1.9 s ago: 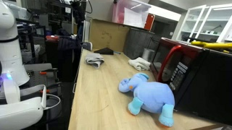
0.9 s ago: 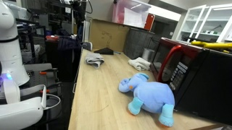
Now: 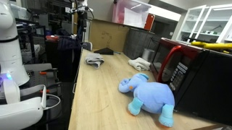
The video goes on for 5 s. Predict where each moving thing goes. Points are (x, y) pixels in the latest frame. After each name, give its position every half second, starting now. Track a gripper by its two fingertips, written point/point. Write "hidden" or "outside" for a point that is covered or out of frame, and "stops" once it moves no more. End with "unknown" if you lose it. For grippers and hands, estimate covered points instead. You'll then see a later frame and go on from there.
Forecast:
grey towel: (95, 60) (95, 60) (95, 60) (95, 60) (95, 60) (95, 60) (95, 60) (95, 60) (95, 60) (96, 60) (101, 61)
gripper: (85, 32)/(83, 31) (95, 38)/(93, 38) (102, 37)/(99, 37) (107, 39)/(104, 40) (107, 39)/(103, 40) (108, 43)/(105, 43) (108, 50)/(105, 48) (102, 55)/(99, 53) (100, 61)/(98, 59) (100, 61)/(99, 61) (105, 61)/(105, 61)

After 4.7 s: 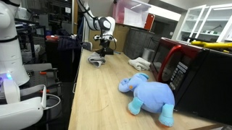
grey towel: (96, 60) (104, 63) (112, 67) (117, 69) (116, 69) (116, 70) (116, 70) (117, 68) (111, 65) (106, 64) (106, 64)
gripper: (101, 61)/(101, 61) (109, 62)/(109, 62) (120, 68)/(120, 68) (123, 72)/(123, 72) (124, 69)/(126, 69) (123, 71)/(124, 71) (124, 70)/(124, 70) (123, 58)/(123, 58) (108, 47)/(108, 47) (102, 44)/(102, 44) (106, 53)/(107, 53)

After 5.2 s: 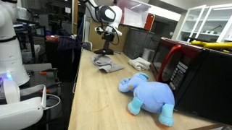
grey towel: (106, 64) (106, 64) (106, 64) (106, 64) (106, 64) (106, 64) (106, 64) (106, 63) (107, 61) (108, 58) (107, 60)
gripper: (104, 56)/(104, 54) (104, 52)/(105, 50) (106, 57)/(108, 55) (110, 58)/(111, 57) (111, 58)/(111, 58) (111, 59)/(112, 58) (111, 59)/(111, 59) (112, 58)/(112, 58) (116, 48)/(116, 48) (119, 41)/(119, 41) (125, 39)/(123, 37)

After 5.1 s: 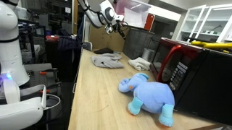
grey towel: (107, 61) (107, 61) (107, 61) (107, 61) (107, 61) (107, 61) (107, 61) (106, 61) (100, 61) stops
gripper: (125, 39)/(124, 37) (117, 46)/(116, 43) (106, 51)/(105, 50) (97, 54)/(97, 53) (95, 58)/(94, 57) (96, 60)/(95, 58) (95, 62)/(95, 61) (91, 62)/(91, 62) (86, 57)/(85, 56) (92, 52)/(92, 51) (100, 55)/(97, 54)

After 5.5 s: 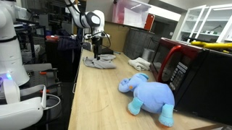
grey towel: (100, 61) (101, 61) (101, 61) (101, 61) (104, 60) (108, 62) (114, 64) stops
gripper: (99, 60)/(96, 58) (100, 61)/(98, 60) (101, 60)/(101, 60) (112, 55)/(112, 55) (120, 51)/(120, 51) (128, 51)/(128, 51) (135, 52)/(133, 53) (130, 53)/(124, 53) (114, 56)/(111, 56) (103, 57)/(102, 57) (96, 58)/(96, 58)

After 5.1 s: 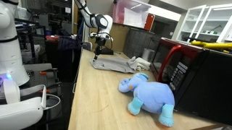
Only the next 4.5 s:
grey towel: (115, 65) (114, 65) (111, 64) (107, 64) stops
gripper: (96, 59)/(96, 59) (95, 60)/(95, 60) (91, 59)/(91, 59) (85, 59)/(85, 59) (91, 53)/(89, 52) (100, 58)/(97, 55) (99, 66)/(98, 63) (98, 66)/(97, 65) (103, 64)/(103, 64) (107, 67)/(107, 67)

